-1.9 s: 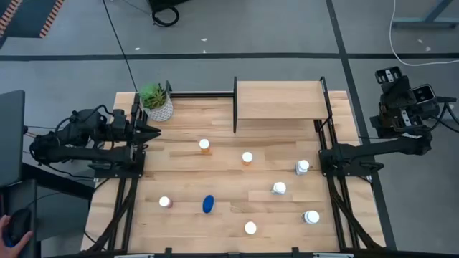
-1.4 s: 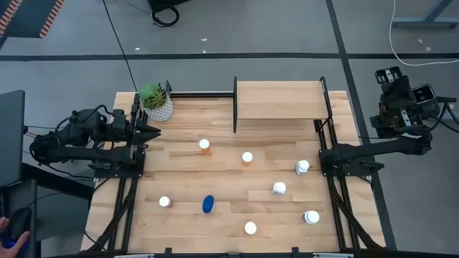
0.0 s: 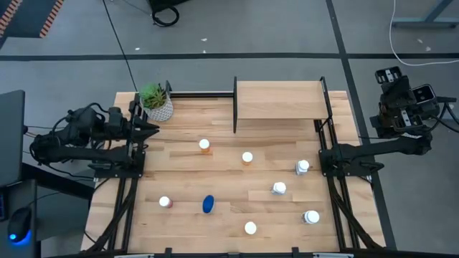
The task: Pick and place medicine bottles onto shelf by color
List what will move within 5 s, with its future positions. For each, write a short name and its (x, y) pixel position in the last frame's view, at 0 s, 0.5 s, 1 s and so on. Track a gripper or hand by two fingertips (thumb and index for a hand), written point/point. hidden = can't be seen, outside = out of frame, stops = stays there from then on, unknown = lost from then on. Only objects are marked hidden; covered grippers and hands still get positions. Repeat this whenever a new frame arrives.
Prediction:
robot's left gripper: (162, 127)/(161, 130) (175, 117)/(174, 119) (183, 105)/(182, 106) (195, 104)/(196, 106) (195, 120)/(200, 131) (201, 133)/(205, 145) (203, 135)/(206, 146) (204, 134)/(207, 146) (202, 135)/(206, 150) (202, 138)/(205, 152) (204, 140)/(205, 154)
robot's right gripper: (403, 77)/(402, 75) (403, 77)/(402, 75) (344, 75)/(344, 73) (265, 102)/(266, 101) (259, 139)/(261, 135) (259, 148)/(264, 141) stops

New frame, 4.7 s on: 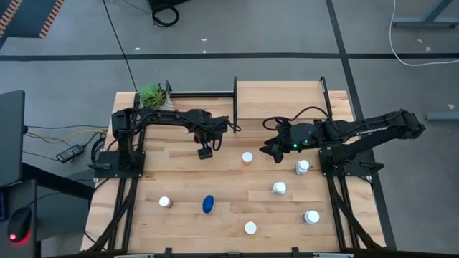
robot's left gripper: (202, 139)/(205, 152) (205, 140)/(206, 154) (200, 143)/(201, 152) (208, 132)/(209, 142) (215, 113)/(216, 119) (226, 119)/(226, 129) (246, 148)/(243, 161) (247, 149)/(246, 163) (250, 147)/(249, 163) (249, 148)/(248, 164) (249, 152)/(248, 165)
robot's right gripper: (260, 149)/(264, 143) (260, 149)/(264, 143) (260, 149)/(264, 142) (259, 148)/(264, 142) (259, 148)/(264, 142) (259, 159)/(263, 152) (274, 179)/(277, 171) (275, 184)/(279, 178) (273, 184)/(278, 179) stops

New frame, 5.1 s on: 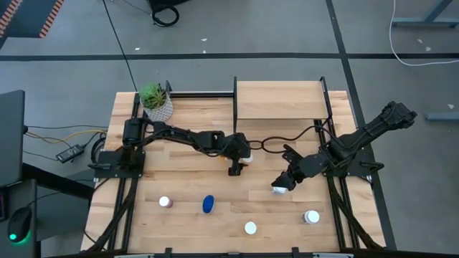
orange pill bottle with white cap: (247, 158) (249, 159) (254, 158) (251, 121) (248, 85) stops
human hand: outside outside outside outside (231, 257)/(227, 244) (229, 248)/(225, 231) (229, 247)/(226, 230) (226, 250)/(223, 234) (222, 255)/(218, 242) outside outside
robot's left gripper: (248, 152)/(247, 165) (249, 155)/(248, 164) (256, 151)/(255, 161) (262, 116)/(263, 126) (247, 79)/(250, 88) (245, 76)/(249, 85) (245, 76)/(249, 85) (244, 75)/(249, 85) (241, 69)/(246, 80) (233, 80)/(237, 90) (229, 119)/(229, 127)

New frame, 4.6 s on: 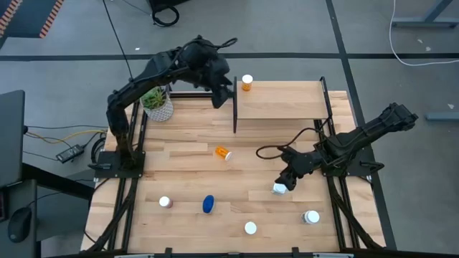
white medicine bottle: (278, 188) (278, 188) (278, 188) (278, 188) (277, 188) (270, 175) (255, 135) (253, 106) (247, 99) stops
robot's left gripper: (231, 86)/(235, 96) (227, 125)/(228, 134) (217, 136)/(219, 143) (215, 141)/(217, 148) (216, 140)/(217, 147) (216, 140)/(217, 147) (215, 139)/(217, 146) (212, 130)/(214, 136) stops
robot's right gripper: (275, 182)/(280, 175) (275, 191)/(280, 179) (276, 194)/(283, 180) (275, 193)/(282, 180) (278, 192)/(281, 185) (269, 182)/(272, 174) (254, 136)/(259, 130) (253, 108)/(258, 103) (247, 105)/(252, 100) stops

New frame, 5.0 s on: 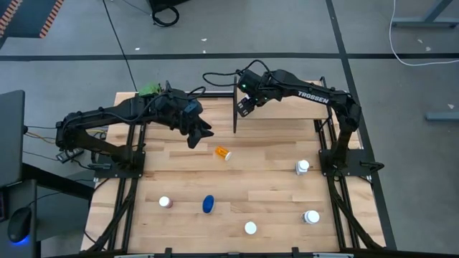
white medicine bottle: (302, 168) (302, 168) (302, 168) (302, 168) (302, 168) (302, 168) (302, 168) (301, 157) (300, 140) (299, 123) (300, 110)
robot's left gripper: (211, 128)/(213, 134) (211, 128)/(214, 134) (214, 126)/(216, 132) (212, 123)/(214, 130) (212, 123)/(213, 130) (212, 122)/(214, 129) (212, 123)/(214, 130) (212, 123)/(214, 130) (211, 120)/(212, 127) (208, 113)/(209, 119) (208, 113)/(209, 119)
robot's right gripper: (246, 105)/(253, 100) (251, 103)/(260, 97) (262, 125)/(272, 117) (285, 143)/(295, 137) (300, 160)/(313, 155) (295, 165)/(310, 161) (297, 165)/(311, 162) (297, 167)/(307, 165) (296, 161)/(304, 159) (297, 128)/(306, 127) (298, 95)/(307, 94)

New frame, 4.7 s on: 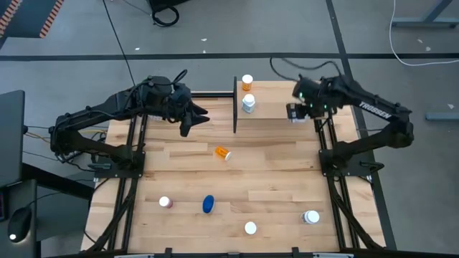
white medicine bottle: (298, 116) (301, 106) (305, 95) (308, 85) (308, 85) (308, 87) (308, 87) hidden (308, 87) stops
robot's left gripper: (208, 113)/(209, 119) (207, 113)/(209, 119) (206, 110)/(208, 115) (206, 110)/(209, 115) (205, 113)/(206, 118) (202, 113)/(203, 118) (197, 109)/(198, 114) (196, 107)/(197, 112) (190, 122)/(192, 128) (190, 132)/(190, 139) (190, 133)/(190, 140)
robot's right gripper: (297, 116)/(305, 115) (299, 90)/(308, 88) (306, 83)/(314, 83) (305, 82)/(314, 82) (305, 82)/(314, 83) (303, 83)/(315, 84) (301, 85)/(316, 86) (279, 114)/(292, 110) (277, 162)/(292, 158) (295, 208)/(304, 194) (314, 232)/(320, 215)

